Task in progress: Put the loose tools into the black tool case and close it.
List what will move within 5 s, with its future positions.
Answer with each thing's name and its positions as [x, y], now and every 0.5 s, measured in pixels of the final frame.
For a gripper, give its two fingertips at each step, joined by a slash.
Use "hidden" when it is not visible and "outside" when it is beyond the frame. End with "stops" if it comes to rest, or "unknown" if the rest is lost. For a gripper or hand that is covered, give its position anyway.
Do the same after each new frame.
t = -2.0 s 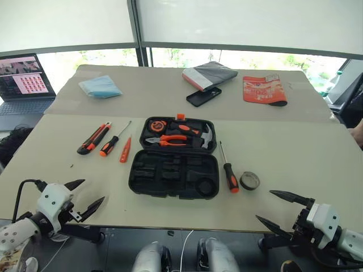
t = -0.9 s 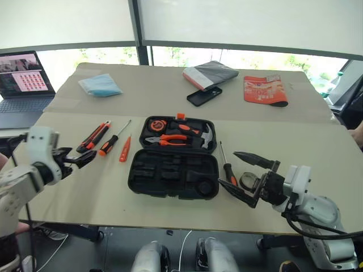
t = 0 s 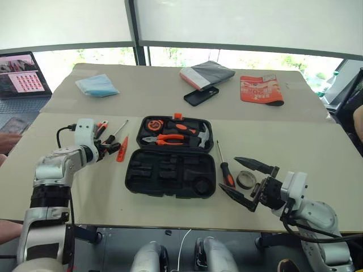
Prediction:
black tool case: [171, 158] [171, 158] [173, 158] [175, 158] [176, 157] stops
black and orange screwdriver: [110, 141] [111, 137] [141, 148] [166, 156] [169, 156] stops
black and orange screwdriver: [226, 170] [226, 170] [228, 171] [230, 171] stops
orange voltage tester pen: [123, 149] [123, 149] hidden [126, 147] [128, 147] [129, 147] stops
orange and black utility knife: [91, 138] [91, 138] [93, 137] [94, 136] [95, 135] [96, 135] [99, 135] [101, 137] [97, 138] stops
roll of black tape: [246, 180] [246, 180] [248, 180] [250, 181] stops
left gripper: [103, 142]/[121, 144] [108, 141]/[114, 142] [139, 148]/[141, 151] [166, 153]/[164, 159] [170, 153]/[168, 159] [172, 140]/[172, 155] [178, 151]/[177, 156] [172, 151]/[171, 164] [153, 150]/[153, 176] [148, 154]/[150, 181] [148, 155]/[151, 182]
right gripper: [233, 158]/[218, 184] [237, 153]/[221, 180] [238, 151]/[226, 180] [238, 150]/[230, 180] [235, 155]/[226, 184] [236, 160]/[225, 188] [241, 163]/[228, 188] [265, 183]/[248, 203] [281, 195]/[261, 210] [251, 166]/[233, 179] [239, 162]/[226, 181]

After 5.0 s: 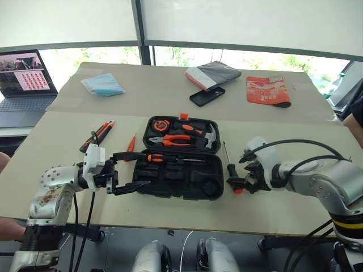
black tool case: [179, 159] [166, 159] [164, 159] [164, 159] [161, 159] [158, 159] [157, 159] [155, 160] [158, 160] stops
black and orange screwdriver: [170, 159] [158, 160] [155, 160] [154, 160] [152, 160] [149, 160] [148, 161] [145, 161] [149, 161] [152, 160] [152, 160]
black and orange screwdriver: [233, 172] [231, 171] [239, 136] [196, 157] [175, 166] [171, 167] [170, 168] [169, 168] [172, 169] [176, 169] [176, 169]
orange voltage tester pen: [130, 149] [125, 149] [123, 150] [123, 151] [120, 151] [117, 151] [117, 152] [115, 153] [118, 152] [122, 151] [122, 151]
orange and black utility knife: [97, 137] [92, 139] [90, 139] [89, 139] [86, 140] [83, 141] [83, 141] [82, 143] [86, 141] [89, 139] [89, 139]
roll of black tape: [253, 181] hidden [259, 176] [258, 177] [255, 176] [252, 174] hidden hidden hidden [258, 178] [257, 178]
left gripper: [148, 155]/[151, 182] [150, 155]/[153, 182] [156, 151]/[159, 180] [126, 159]/[135, 183] [115, 161]/[126, 183] [116, 160]/[128, 182] [115, 158]/[128, 179] [110, 157]/[125, 177] [99, 154]/[114, 166] [87, 151]/[103, 156] [104, 143]/[119, 146]
right gripper: [239, 162]/[226, 181] [235, 171]/[230, 176] [240, 142]/[237, 147] [204, 156]/[202, 163] [185, 163]/[184, 170] [174, 163]/[175, 170] [162, 162]/[166, 169] [160, 164]/[160, 169] [189, 149]/[183, 164] [218, 134]/[206, 160] [219, 134]/[207, 161]

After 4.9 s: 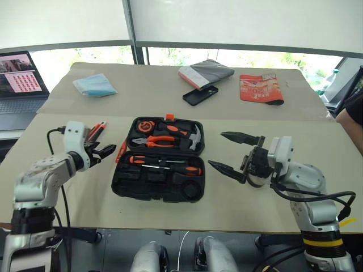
black tool case: [161, 160] [162, 160] [167, 159] [168, 159] [163, 159] [164, 159] stops
black and orange screwdriver: [151, 160] [153, 160] [159, 158] [159, 159] [154, 159] [156, 159] stops
black and orange screwdriver: [176, 169] [178, 169] [182, 167] [183, 168] [178, 168] [180, 168] stops
orange voltage tester pen: [121, 151] [123, 150] [128, 148] [121, 146] [107, 142] [138, 165] [151, 165] [150, 168] stops
orange and black utility knife: [89, 139] [90, 139] [98, 136] hidden [91, 137] [93, 136] [94, 135] stops
left gripper: [101, 142]/[117, 146] [115, 144]/[129, 147] [122, 142]/[136, 144] [121, 141]/[128, 142] [109, 134]/[115, 138] [141, 160]/[140, 169] [151, 161]/[149, 168] [153, 162]/[150, 171] [155, 156]/[152, 171] [156, 147]/[151, 163] [158, 154]/[155, 164]
right gripper: [220, 134]/[208, 161] [214, 133]/[203, 163] [195, 120]/[189, 154] [189, 121]/[185, 155] [202, 131]/[199, 165] [209, 147]/[204, 180] [210, 149]/[203, 181] [209, 151]/[203, 183] [205, 147]/[200, 180] [200, 145]/[194, 176] [200, 144]/[194, 174]

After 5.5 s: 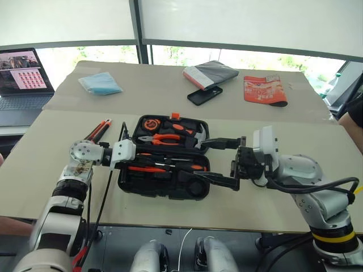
orange and black utility knife: [95, 135] [94, 135] [93, 137] [92, 137] [93, 136] [98, 134] [100, 131] [102, 127] [130, 157] [151, 181] [155, 183]
left gripper: [160, 162]/[159, 166] [155, 162]/[154, 166] [154, 164]/[153, 168] [152, 164]/[151, 168] [104, 157]/[113, 160] [46, 157]/[68, 157] [60, 145]/[78, 146] [92, 131]/[102, 134] [129, 154]/[128, 165] [151, 174]/[146, 191] [159, 173]/[154, 191]
right gripper: [199, 143]/[193, 172] [200, 143]/[193, 173] [201, 144]/[194, 173] [203, 145]/[196, 174] [213, 146]/[203, 174] [220, 141]/[208, 169] [221, 140]/[207, 167] [220, 139]/[205, 166] [228, 150]/[218, 181] [229, 161]/[223, 195] [226, 163]/[220, 196]

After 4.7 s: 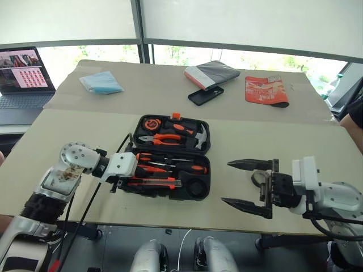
orange and black utility knife: [152, 182] [156, 184] [158, 184] [159, 185] [159, 185] [158, 185] [157, 186] stops
left gripper: [155, 175]/[151, 192] [161, 170]/[155, 189] [166, 164]/[157, 183] [172, 165]/[166, 180] [171, 182]/[169, 188] [170, 181]/[168, 186] [169, 180]/[167, 185] [168, 179]/[166, 184] [165, 182]/[163, 187] [158, 177]/[157, 184] [128, 149]/[133, 173]
right gripper: [227, 164]/[221, 198] [226, 162]/[219, 194] [226, 159]/[218, 189] [225, 158]/[216, 187] [224, 162]/[216, 190] [224, 162]/[215, 190] [223, 162]/[214, 189] [222, 162]/[214, 189] [223, 162]/[214, 189] [234, 164]/[225, 191] [296, 185]/[278, 205]

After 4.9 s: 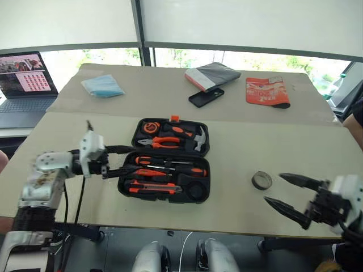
roll of black tape: [261, 180] [262, 180] [263, 180] [263, 180] [262, 179] [258, 178] [233, 176] [198, 186] [198, 189] [196, 189] [194, 189]
left gripper: [138, 148]/[141, 168] [140, 155]/[144, 181] [156, 162]/[158, 191] [168, 168]/[170, 199] [165, 171]/[166, 204] [163, 172]/[165, 207] [160, 173]/[162, 207] [152, 173]/[156, 205] [145, 160]/[150, 189] [112, 143]/[118, 148] [132, 148]/[134, 151]
right gripper: [278, 175]/[264, 197] [283, 182]/[269, 199] [268, 178]/[259, 191] [254, 177]/[252, 182] [258, 178]/[253, 186] [255, 178]/[249, 188] [232, 179]/[229, 184] [197, 188]/[194, 196] [192, 185]/[193, 199] [214, 154]/[213, 157] [201, 156]/[201, 160]

